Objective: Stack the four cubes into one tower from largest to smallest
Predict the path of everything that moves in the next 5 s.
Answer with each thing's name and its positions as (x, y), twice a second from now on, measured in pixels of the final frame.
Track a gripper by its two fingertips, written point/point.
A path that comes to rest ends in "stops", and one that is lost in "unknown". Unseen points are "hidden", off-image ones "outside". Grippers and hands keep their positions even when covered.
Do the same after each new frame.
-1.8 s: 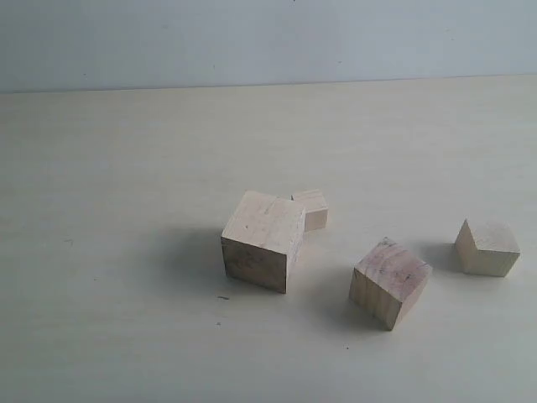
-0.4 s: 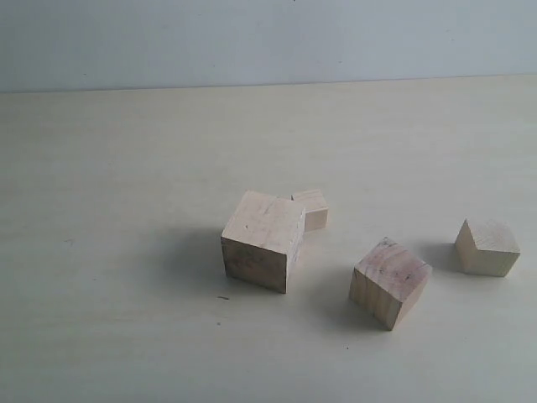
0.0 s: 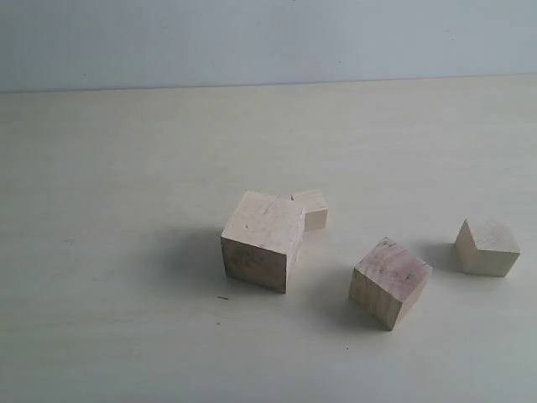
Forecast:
largest wooden cube: (263, 241) (263, 241) (263, 241) (263, 241) (263, 241) (263, 241) (263, 241) (263, 241) (253, 243) (251, 254) (249, 260)
robot's left gripper: outside (4, 35)/(5, 35) (139, 148)/(194, 157) (214, 151)/(265, 173) (260, 189)/(341, 219) (262, 212)/(344, 235) (259, 230)/(341, 248) (257, 240)/(336, 261) (253, 257)/(318, 274) (256, 268)/(325, 276) (255, 275)/(325, 284)

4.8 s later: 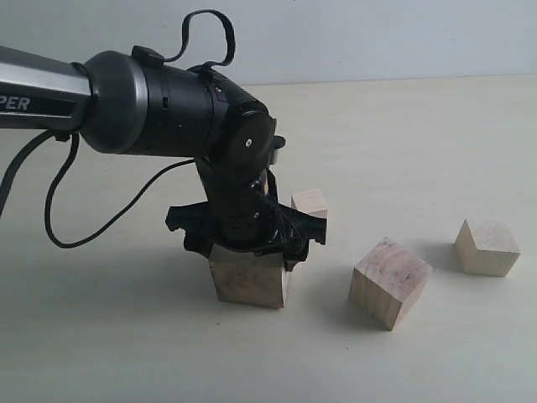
robot's left gripper: (256, 272)/(326, 281) (249, 284)/(338, 293) (230, 223)/(321, 234) (235, 226)/(328, 240) (235, 240)/(325, 252) (237, 247)/(325, 253) (248, 246)/(318, 251) (246, 254)/(323, 250) (246, 261)/(322, 249) (237, 249)/(315, 239) (255, 149)/(266, 151)

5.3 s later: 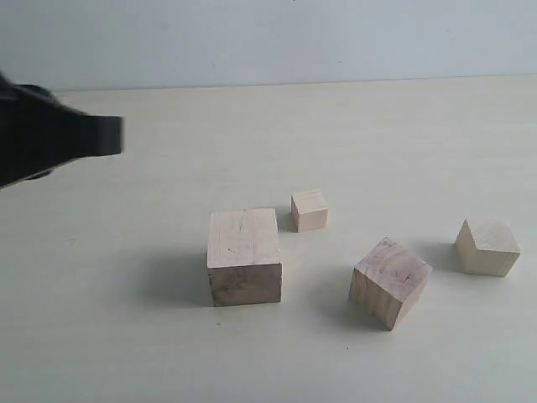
robot's left gripper: (117, 136)/(118, 136) outside outside (9, 292)/(9, 293) (9, 324)/(10, 324) (11, 326)/(11, 326) (11, 326)/(12, 327) (11, 326)/(12, 327) (11, 326)/(12, 327) (11, 326)/(12, 327) (17, 334)/(17, 335)
robot's right gripper: outside outside outside outside outside outside outside outside (399, 240)/(460, 206) (370, 285)/(416, 244) (368, 301)/(407, 265)

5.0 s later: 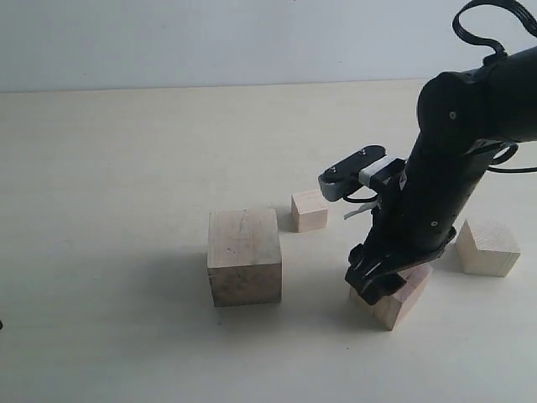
second-largest pinkish wooden cube: (390, 282) (394, 207) (302, 200) (246, 198) (247, 205) (246, 210) (239, 216) (243, 215) (241, 218) stops
robot's left gripper: (17, 334)/(17, 335) (17, 334)/(17, 335) (17, 334)/(17, 335) (17, 334)/(17, 335) (17, 334)/(17, 335) (19, 337)/(19, 338) (24, 348)/(25, 349) (26, 352)/(27, 353) (27, 353)/(27, 353) (31, 363)/(32, 364) (31, 363)/(32, 364)
robot's right gripper: (368, 301)/(407, 265) (362, 211)/(416, 191) (228, 188)/(291, 175) (216, 186)/(279, 180) (215, 192)/(278, 189) (213, 207)/(275, 202) (205, 211)/(266, 206) (209, 212)/(271, 207) (210, 220)/(272, 215) (205, 214)/(266, 212) (209, 216)/(270, 214)

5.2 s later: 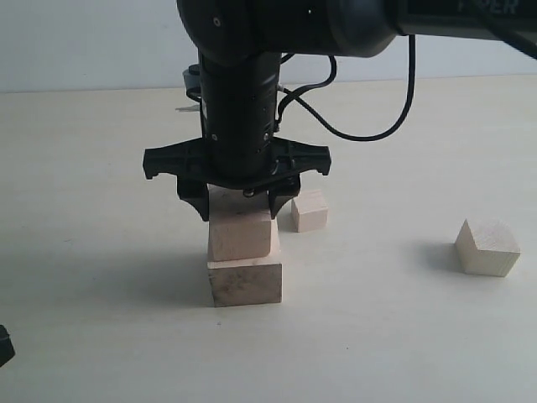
third-largest pale wooden cube: (487, 248) (487, 248) (487, 248) (487, 248) (487, 248) (487, 248) (487, 248) (487, 248) (481, 221) (447, 196) (298, 121)
robot's right gripper: (207, 215)/(269, 214) (207, 214)/(268, 213) (196, 211)/(269, 210) (201, 215)/(272, 211) (195, 164)/(269, 160) (275, 78)/(356, 64) (423, 179)/(499, 174) (459, 243)/(527, 240) (459, 233)/(508, 235) (421, 199)/(480, 194) (266, 119)/(329, 114)

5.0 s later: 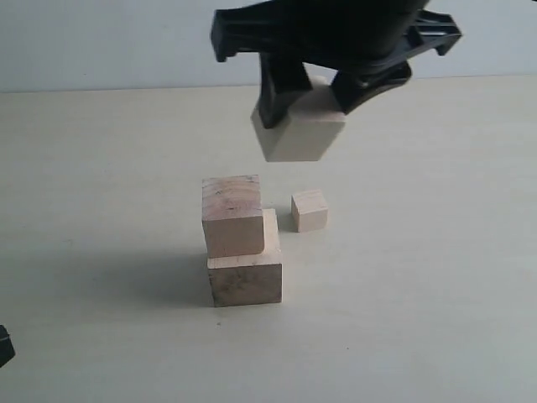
third-largest pale wooden cube: (298, 121) (240, 168) (232, 165) (232, 174) (234, 178) (236, 182) (227, 166) (216, 149) (228, 163) (228, 169) (227, 170)
robot's right gripper: (266, 119)/(329, 114) (208, 168)/(269, 162) (200, 165)/(259, 160) (201, 175)/(259, 170) (201, 183)/(258, 178) (205, 182)/(261, 176) (186, 146)/(244, 139) (185, 151)/(241, 139) (198, 164)/(252, 148) (199, 172)/(251, 155) (197, 174)/(250, 156)

